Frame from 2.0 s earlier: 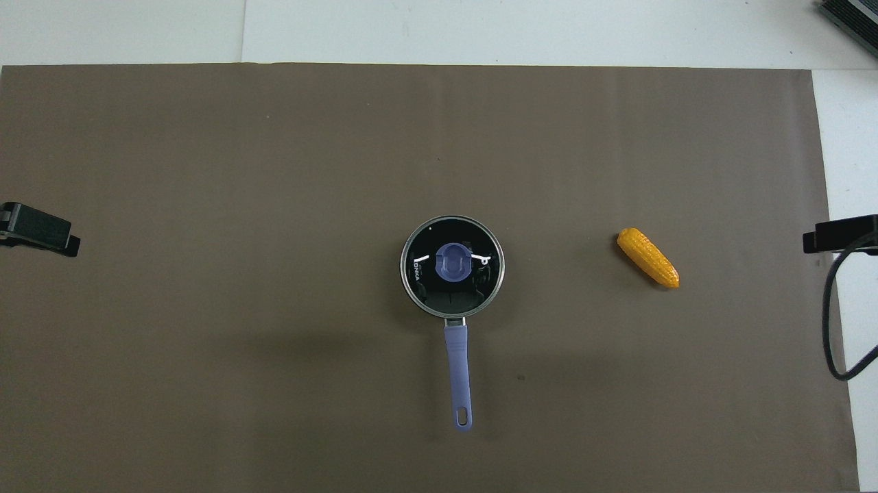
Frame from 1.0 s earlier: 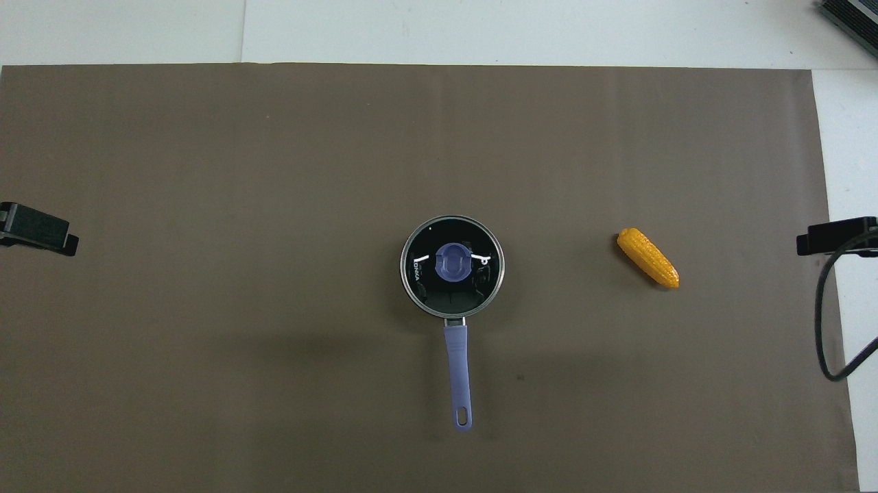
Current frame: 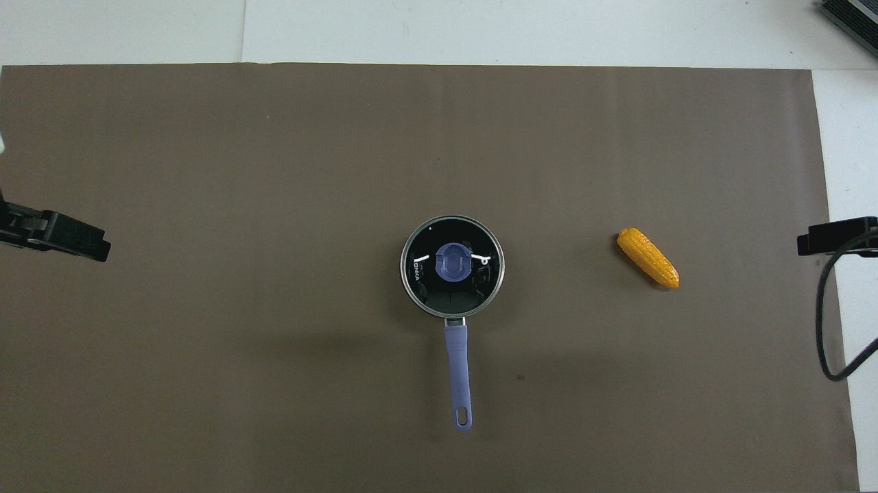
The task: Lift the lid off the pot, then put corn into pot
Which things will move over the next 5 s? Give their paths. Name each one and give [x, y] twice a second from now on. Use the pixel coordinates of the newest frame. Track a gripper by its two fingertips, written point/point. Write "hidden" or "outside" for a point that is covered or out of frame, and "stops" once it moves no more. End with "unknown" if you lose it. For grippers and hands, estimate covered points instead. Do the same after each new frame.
robot's left gripper: [99, 250]/[21, 239] [144, 249]/[69, 232] [224, 239]/[152, 226] [286, 229]/[215, 222] [354, 230]/[288, 226] [410, 238]/[348, 238] [451, 242]/[394, 246] [471, 257]/[415, 261] [483, 266]/[429, 270] [481, 258]/[427, 261] [471, 254]/[436, 256]
robot's right gripper: outside/[806, 244] outside/[806, 246] outside/[806, 248] outside/[805, 248] [877, 248]/[798, 248] outside/[805, 248] [875, 249]/[795, 249] [818, 240]/[747, 244] [768, 231]/[707, 241] [714, 215]/[662, 231] [681, 209]/[641, 238]

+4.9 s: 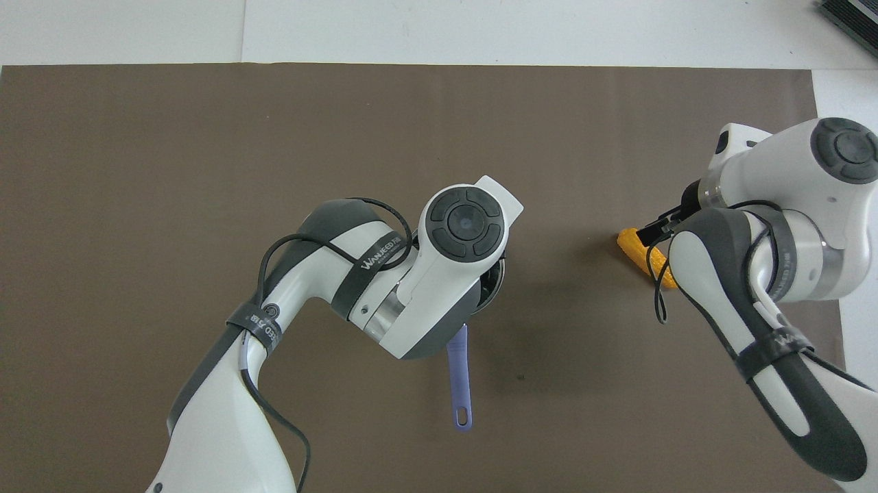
glass lid with blue knob: [453, 266] [452, 265] [414, 233] [348, 205] [253, 195] [173, 221] [124, 252] [123, 267] [140, 281] [158, 290] [169, 294]
yellow corn cob: [649, 259] [649, 259] [649, 259] [649, 257] [649, 240] [635, 225] [593, 221] [519, 234] [468, 252] hidden hidden
robot's left gripper: [474, 254]/[432, 257] [469, 253]/[435, 255] [442, 221]/[404, 225] [360, 187]/[319, 189] [261, 172]/[219, 171] [181, 203]/[139, 200] [118, 243]/[77, 237] [129, 256]/[91, 251] [149, 274]/[115, 270] [174, 288]/[143, 283] [175, 277]/[125, 270]
robot's right gripper: [688, 208]/[644, 234] [669, 222]/[636, 254] [661, 235]/[631, 268] [651, 246]/[637, 260] [655, 232]/[639, 241] [640, 219]/[620, 223] [603, 217]/[582, 220] [522, 232]/[500, 232] [471, 246]/[449, 246] [457, 264]/[437, 265] [457, 266]/[438, 267]

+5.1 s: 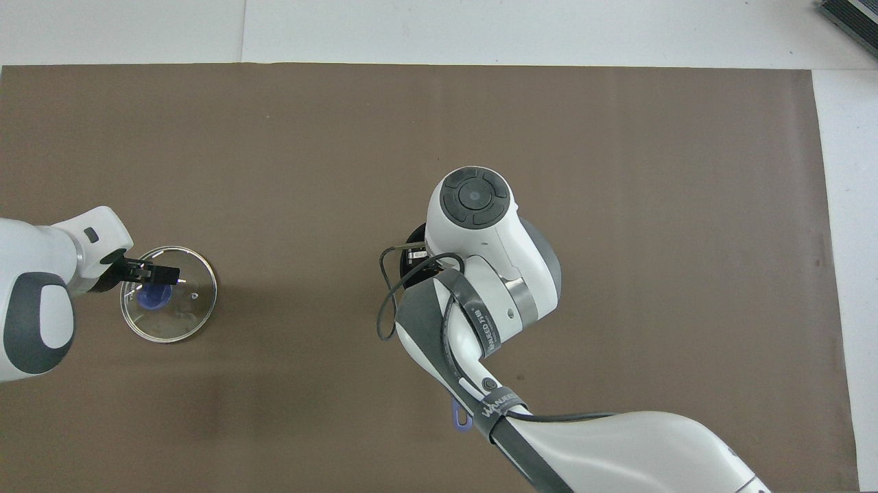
robot's left gripper: [172, 272]/[122, 265] [175, 238]/[120, 237] [187, 229]/[127, 231] [149, 235]/[83, 238] [121, 251]/[47, 254] [116, 255]/[41, 257] [117, 265]/[42, 267] stops
robot's right gripper: [458, 266]/[439, 267] [458, 267]/[439, 267] [465, 270]/[437, 272] [480, 256]/[430, 258] [573, 213]/[515, 210] [680, 217]/[613, 215] [779, 238]/[708, 237] [836, 249]/[760, 243] [847, 246]/[770, 245] [863, 245]/[785, 245] [867, 244]/[788, 246]

